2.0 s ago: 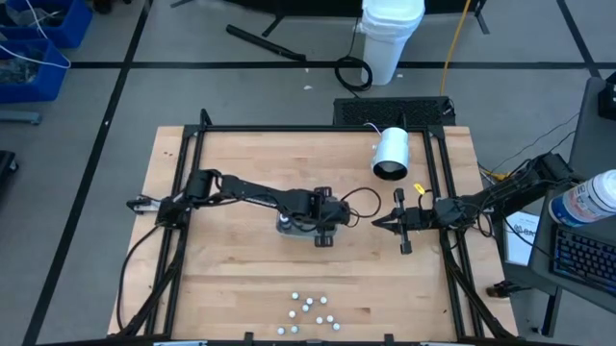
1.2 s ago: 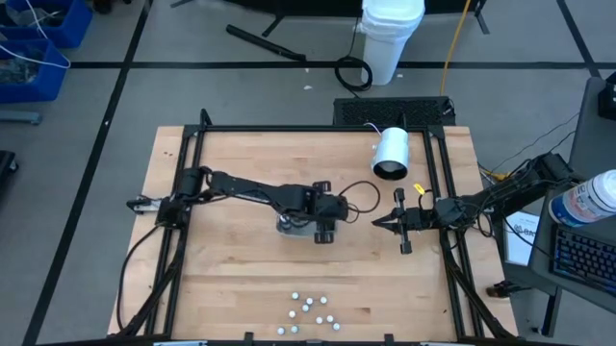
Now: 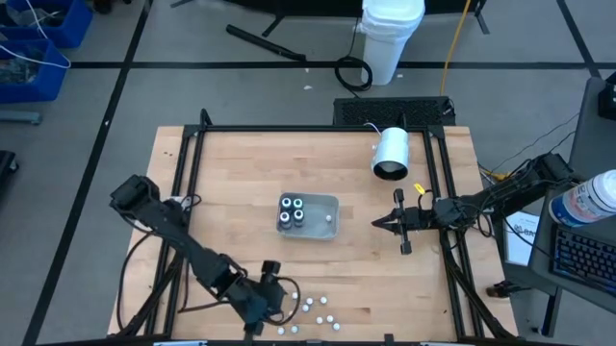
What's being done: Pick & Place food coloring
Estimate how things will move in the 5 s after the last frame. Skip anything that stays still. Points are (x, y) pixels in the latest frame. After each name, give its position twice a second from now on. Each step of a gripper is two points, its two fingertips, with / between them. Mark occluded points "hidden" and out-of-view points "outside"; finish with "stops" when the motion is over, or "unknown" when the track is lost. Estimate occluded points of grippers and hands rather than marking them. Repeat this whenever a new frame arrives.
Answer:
robot's left gripper: (290, 293)/(285, 310) (298, 286)/(295, 301) (298, 288)/(295, 303) (299, 287)/(295, 303) (299, 287)/(295, 302) (296, 296)/(295, 300) (295, 292)/(293, 296) (305, 292)/(302, 297) (330, 249)/(329, 254) (326, 213)/(326, 217) (324, 214)/(324, 218)

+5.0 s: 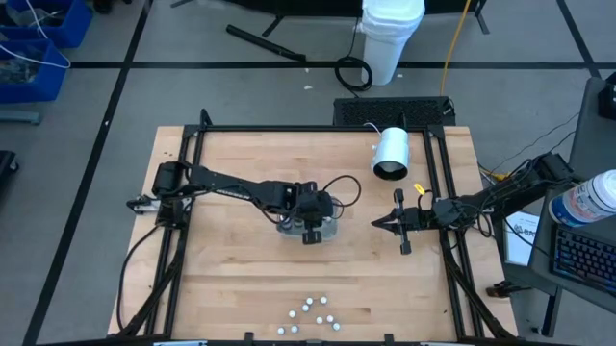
robot's left gripper: (324, 214)/(324, 218) (324, 218)/(325, 222) (324, 220)/(324, 224) (325, 215)/(325, 228) (315, 250)/(310, 267) (290, 314)/(282, 330) (294, 293)/(289, 309) (286, 317)/(282, 332) (289, 329)/outside (285, 321)/(282, 344) (284, 322)/(280, 344)

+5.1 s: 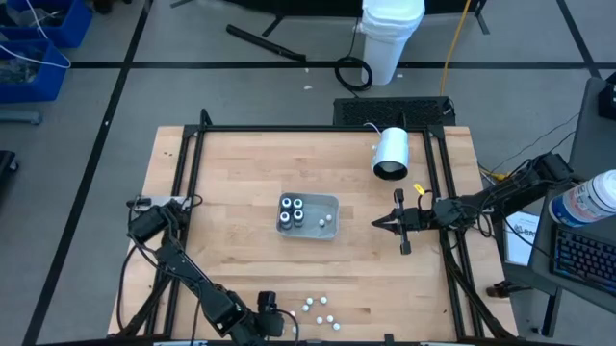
robot's left gripper: (284, 322)/(280, 344) (286, 319)/(283, 342) (286, 319)/(282, 340) (284, 324)/(282, 336) (284, 330)/(283, 335) (279, 313)/(278, 319) (289, 252)/(289, 258) (324, 224)/(324, 230) (324, 218)/(324, 223) (322, 218)/(323, 223) (322, 223)/(322, 228)

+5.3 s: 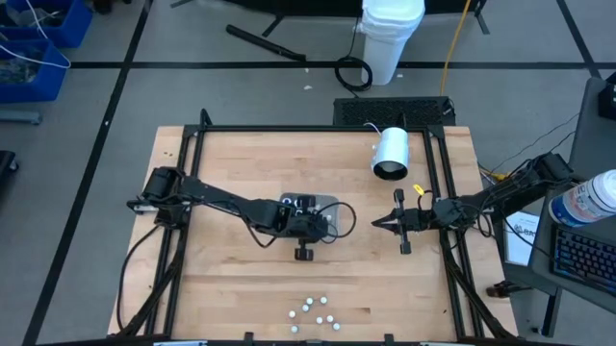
robot's left gripper: (322, 224)/(321, 229) (333, 220)/(333, 225) (324, 223)/(323, 228) (325, 227)/(324, 232) (323, 231)/(321, 236) (323, 230)/(321, 236) (321, 225)/(318, 237) (276, 287)/(276, 288) (271, 322)/(270, 322) (287, 314)/(287, 315) (292, 304)/(289, 318)

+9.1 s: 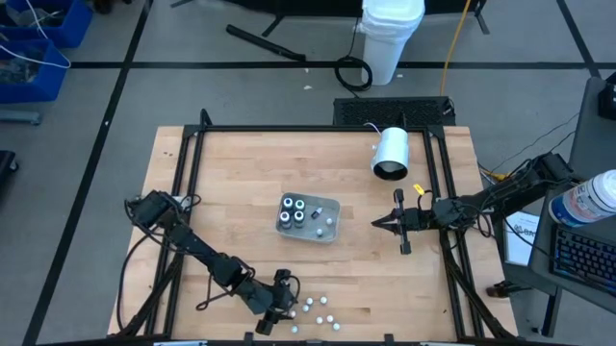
small white-capped food coloring bottle: (292, 314) (292, 313) (292, 312) (295, 283) (300, 235) hidden hidden hidden hidden hidden hidden
robot's left gripper: (299, 305)/(294, 320) (299, 305)/(294, 320) (297, 310)/(295, 315) (290, 292)/(289, 296) (304, 231)/(304, 236) (343, 220)/(343, 225) (335, 210)/(336, 215) (329, 212)/(330, 216) stops

